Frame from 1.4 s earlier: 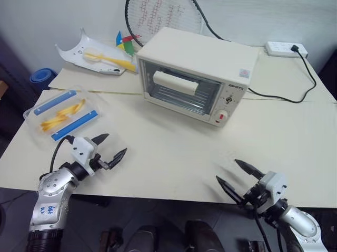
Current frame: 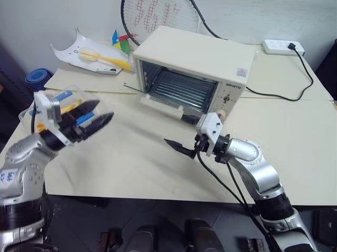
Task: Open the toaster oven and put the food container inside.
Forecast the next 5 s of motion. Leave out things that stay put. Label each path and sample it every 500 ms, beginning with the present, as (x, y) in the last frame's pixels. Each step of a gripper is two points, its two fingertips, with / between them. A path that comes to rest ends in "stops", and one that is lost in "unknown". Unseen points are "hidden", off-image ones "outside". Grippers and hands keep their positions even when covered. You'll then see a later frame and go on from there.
clear food container with blue clips: (60, 114) (61, 114) (63, 115) (64, 115) (67, 114) (63, 115) (61, 116) (72, 112) (135, 112) (168, 115) (170, 117)
glass toaster oven door with white handle: (166, 102) (165, 113) (166, 123) (166, 127) (169, 127) (166, 127) stops
left gripper: (100, 101)/(114, 113) (115, 101)/(122, 107) (133, 114)/(136, 117) (109, 126)/(116, 129) (31, 158)/(52, 154) (23, 129)/(31, 130) (40, 125)/(42, 129) (46, 116)/(47, 118) (107, 104)/(108, 107) (144, 96)/(145, 98) (128, 113)/(129, 117)
right gripper: (179, 115)/(164, 139) (200, 131)/(185, 154) (227, 147)/(210, 169) (229, 138)/(212, 161) (212, 124)/(197, 152) (205, 127)/(193, 155) (205, 127)/(191, 155) (205, 127)/(191, 154) (212, 133)/(196, 158) (218, 135)/(199, 159) (199, 149)/(190, 162)

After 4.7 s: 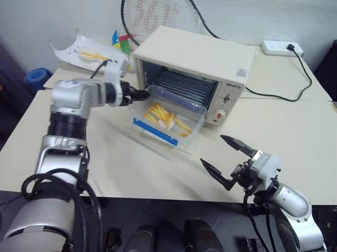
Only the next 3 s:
clear food container with blue clips: (169, 117) (171, 115) (173, 104) (175, 90) stops
glass toaster oven door with white handle: (164, 127) (165, 127) (165, 127) (163, 126) (161, 127) (163, 114) (164, 104)
left gripper: (148, 93)/(150, 96) (127, 120)/(128, 124) (151, 118)/(152, 119) (150, 102)/(152, 104) (130, 106)/(134, 112) (111, 114)/(120, 130) (101, 115)/(113, 134)
right gripper: (220, 135)/(200, 159) (190, 149)/(185, 158) (182, 129)/(181, 131) (192, 112)/(191, 114) (210, 126)/(209, 128) (205, 123)/(204, 125) (200, 116)/(199, 118)

